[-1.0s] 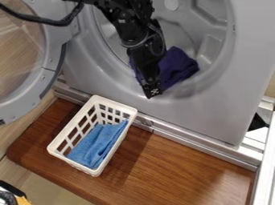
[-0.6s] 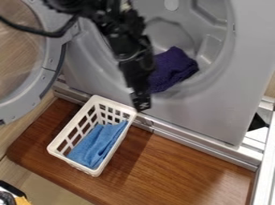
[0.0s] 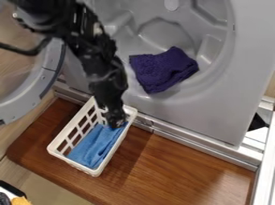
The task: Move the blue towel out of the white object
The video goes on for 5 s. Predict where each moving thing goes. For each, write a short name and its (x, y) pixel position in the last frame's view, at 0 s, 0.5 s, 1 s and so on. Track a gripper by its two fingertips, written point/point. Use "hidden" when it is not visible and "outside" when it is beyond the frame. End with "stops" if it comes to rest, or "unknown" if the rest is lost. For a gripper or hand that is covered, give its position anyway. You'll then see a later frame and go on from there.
blue towel: (98, 144) (98, 145) (99, 149) (101, 144) (117, 133) (152, 114) (186, 142) (201, 163) (203, 173) (204, 180) (205, 181)
white plastic basket: (92, 135) (94, 136) (100, 137) (95, 137) (92, 136) stops
black robot gripper: (114, 128)/(103, 114) (109, 150)/(95, 134) (104, 161)/(94, 147) (107, 145)/(98, 138) (123, 130)/(115, 128) (160, 116)/(152, 114) (194, 150)/(183, 145) (214, 176)/(201, 170) (224, 190)/(210, 183) (231, 198)/(218, 190) (231, 184)/(223, 172)

